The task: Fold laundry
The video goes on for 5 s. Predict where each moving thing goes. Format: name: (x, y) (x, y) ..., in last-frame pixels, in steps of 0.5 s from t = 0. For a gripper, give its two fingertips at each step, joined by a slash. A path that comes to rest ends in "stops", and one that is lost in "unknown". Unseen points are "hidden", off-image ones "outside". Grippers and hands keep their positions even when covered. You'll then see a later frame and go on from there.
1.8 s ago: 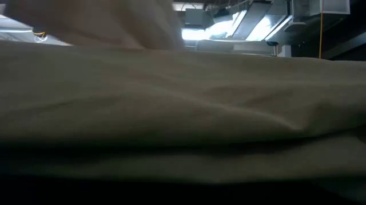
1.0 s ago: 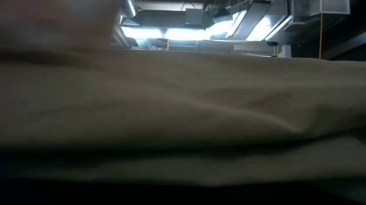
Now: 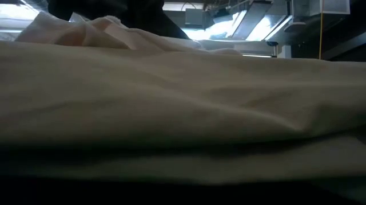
pale pink garment: (112, 36) (122, 40) (132, 44) (121, 45) (117, 46) (117, 46) (117, 46) (117, 46) (132, 24) hidden hidden
left gripper: (192, 41)/(188, 44) (191, 31)/(185, 35) (189, 20)/(183, 27) (156, 17)/(132, 35) (110, 22)/(83, 41) (103, 29)/(74, 45) (105, 36)/(74, 49) (108, 43)/(74, 52) outside outside outside
right gripper: outside outside outside (180, 0)/(182, 13) (147, 26)/(164, 42) (144, 40)/(165, 53) (151, 49)/(173, 57) (157, 58)/(180, 61) outside outside outside

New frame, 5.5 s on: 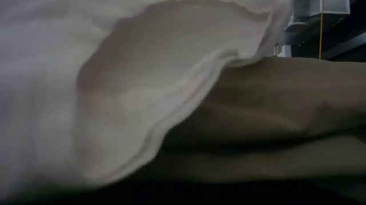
pale pink garment: (112, 74) (124, 51) (133, 39) (140, 50) (140, 51) (140, 51) (140, 56) (139, 59) (135, 73) (134, 77) (134, 72)
left gripper: outside outside outside (26, 34)/(20, 34) outside (37, 37)/(26, 37) (37, 54)/(11, 54) (35, 66)/(6, 66) (37, 87)/(8, 87) (35, 90)/(9, 90) (30, 83)/(8, 83)
right gripper: outside outside (269, 31)/(273, 32) (264, 48)/(270, 50) (261, 40)/(271, 47) (256, 38)/(268, 44) (254, 37)/(268, 43) (252, 36)/(266, 42) stops

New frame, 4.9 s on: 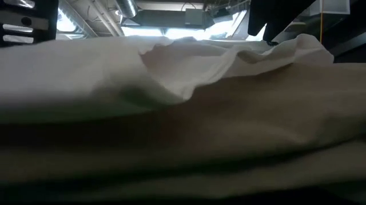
pale pink garment: (134, 72) (134, 74) (134, 76) (138, 67) (142, 55) (150, 43) (182, 34) (237, 45) (247, 53) (252, 56) (252, 56)
left gripper: (31, 83)/(9, 83) (22, 83)/(7, 83) (13, 83)/(6, 83) outside outside outside outside (127, 57)/(114, 60) (116, 62)/(100, 64) (123, 59)/(94, 63) (137, 54)/(93, 58)
right gripper: (250, 35)/(265, 41) (250, 35)/(265, 41) (250, 35)/(264, 41) (249, 35)/(264, 41) (249, 35)/(264, 41) (251, 35)/(266, 41) (261, 36)/(274, 42) (264, 37)/(274, 44) (264, 35)/(272, 45) (269, 42)/(280, 50) (274, 54)/(295, 58)

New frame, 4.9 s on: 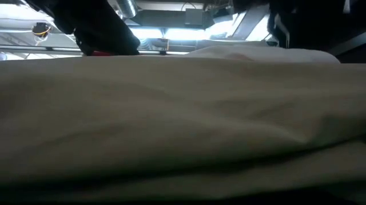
pale pink garment: (252, 56) (252, 56) (252, 56) (254, 55) (259, 54) (260, 49) (206, 38) (145, 39) (146, 39) (146, 40) (146, 43)
left gripper: (138, 54)/(94, 59) (133, 53)/(87, 56) (131, 53)/(84, 55) (130, 53)/(83, 55) (129, 52)/(82, 55) (126, 50)/(81, 53) (108, 39)/(69, 47) (94, 21)/(59, 40) (98, 12)/(60, 37) (117, 23)/(73, 42) (122, 28)/(78, 46)
right gripper: (274, 52)/(292, 57) (269, 57)/(292, 60) (268, 58)/(291, 61) (272, 58)/(289, 60) (276, 57)/(283, 58) (262, 47)/(266, 49) (200, 31)/(204, 32) (156, 37)/(161, 38) (160, 36)/(165, 38) (157, 39)/(165, 41) (153, 39)/(169, 41)

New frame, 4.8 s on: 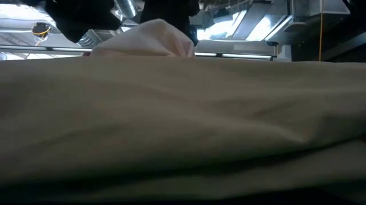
pale pink garment: (146, 43) (146, 43) (150, 49) (149, 56) (150, 55) (150, 55) (150, 54) (150, 54) (150, 53) (136, 49) (113, 42)
left gripper: (121, 26)/(75, 43) (123, 32)/(83, 52) (111, 57)/(79, 63) (106, 57)/(86, 60) (69, 58)/(58, 57) (47, 73)/(25, 73) (47, 76)/(23, 76) (40, 73)/(24, 73) (34, 70)/(25, 70) (41, 51)/(36, 52) (55, 23)/(51, 26)
right gripper: (152, 43)/(166, 46) (157, 29)/(176, 33) (167, 44)/(183, 50) (172, 53)/(186, 58) (161, 43)/(170, 46) (161, 43)/(170, 46) (161, 43)/(170, 46) (161, 42)/(171, 46) (161, 42)/(171, 45) (165, 40)/(174, 44) (171, 38)/(179, 43)

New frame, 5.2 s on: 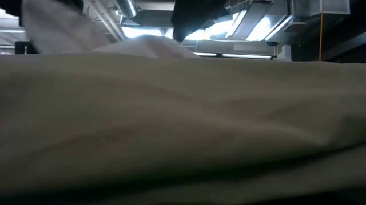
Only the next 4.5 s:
pale pink garment: (106, 40) (117, 34) (146, 31) (143, 40) (146, 40) (140, 41) (139, 50) (147, 60) (140, 54) (154, 60)
left gripper: (60, 14)/(56, 17) (106, 3)/(103, 7) (174, 3)/(172, 7) (169, 28)/(165, 33) (199, 23)/(180, 34) (175, 8)/(145, 26) (131, 40)/(96, 56) (125, 58)/(100, 67) (122, 46)/(95, 60) (115, 57)/(94, 66)
right gripper: (173, 38)/(180, 42) (174, 14)/(181, 17) (193, 19)/(199, 23) (194, 25)/(200, 29) (194, 25)/(201, 29) (192, 30)/(199, 35) (185, 51)/(198, 59) (189, 59)/(202, 64) (139, 45)/(156, 51) (122, 56)/(142, 62)

